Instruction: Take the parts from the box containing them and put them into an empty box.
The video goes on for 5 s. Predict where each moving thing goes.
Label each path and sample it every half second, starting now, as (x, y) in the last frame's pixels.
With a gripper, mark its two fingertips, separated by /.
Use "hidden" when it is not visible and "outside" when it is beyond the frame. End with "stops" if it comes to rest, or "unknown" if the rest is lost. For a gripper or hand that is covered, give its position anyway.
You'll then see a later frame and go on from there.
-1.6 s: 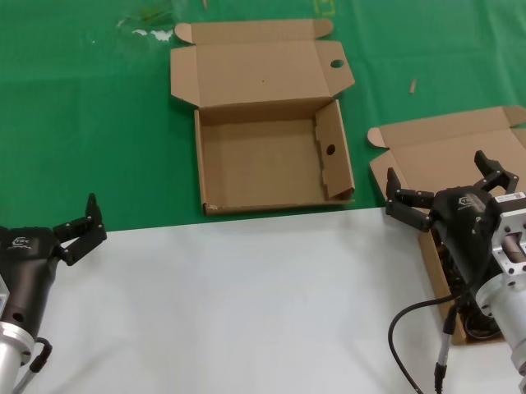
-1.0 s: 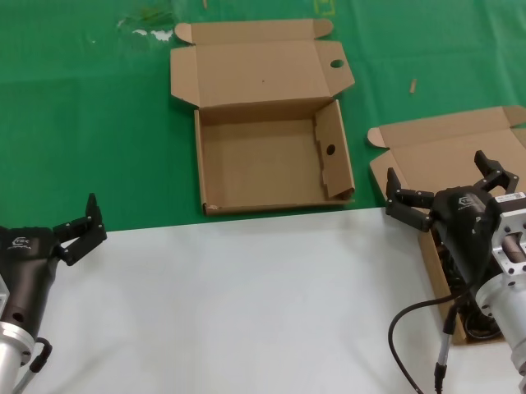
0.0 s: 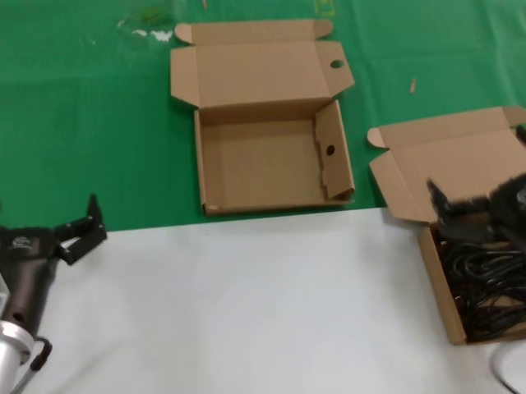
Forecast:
bundled black power cord: (508, 263) (508, 263) (508, 263) (508, 263) (508, 263) (506, 256) (508, 238) (453, 191) (396, 159) (333, 151) (281, 146)
right gripper: (430, 181)/(519, 127) outside outside outside outside outside outside outside (390, 166)/(390, 153) (331, 156)/(331, 142) (283, 149)/(284, 132)

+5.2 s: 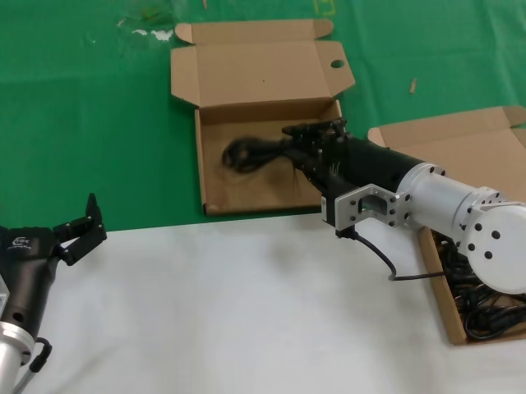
right gripper: (283, 152)/(284, 130) (288, 167)/(286, 119) (295, 181)/(290, 108) (297, 182)/(292, 107) (298, 184)/(293, 105) (298, 185)/(296, 103) (294, 185)/(299, 102) (291, 184)/(302, 100) (293, 177)/(327, 98) (302, 169)/(360, 98) (332, 164)/(407, 112)

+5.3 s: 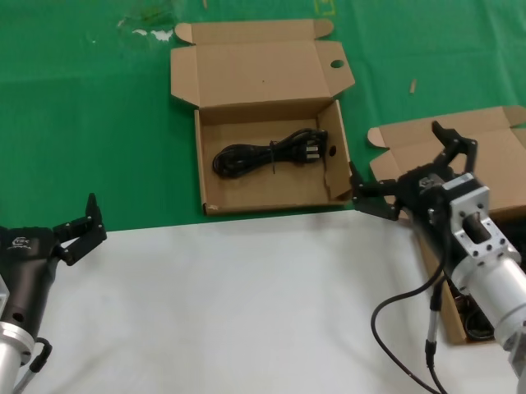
right gripper: (351, 163)/(434, 122) (388, 169)/(476, 150) stops

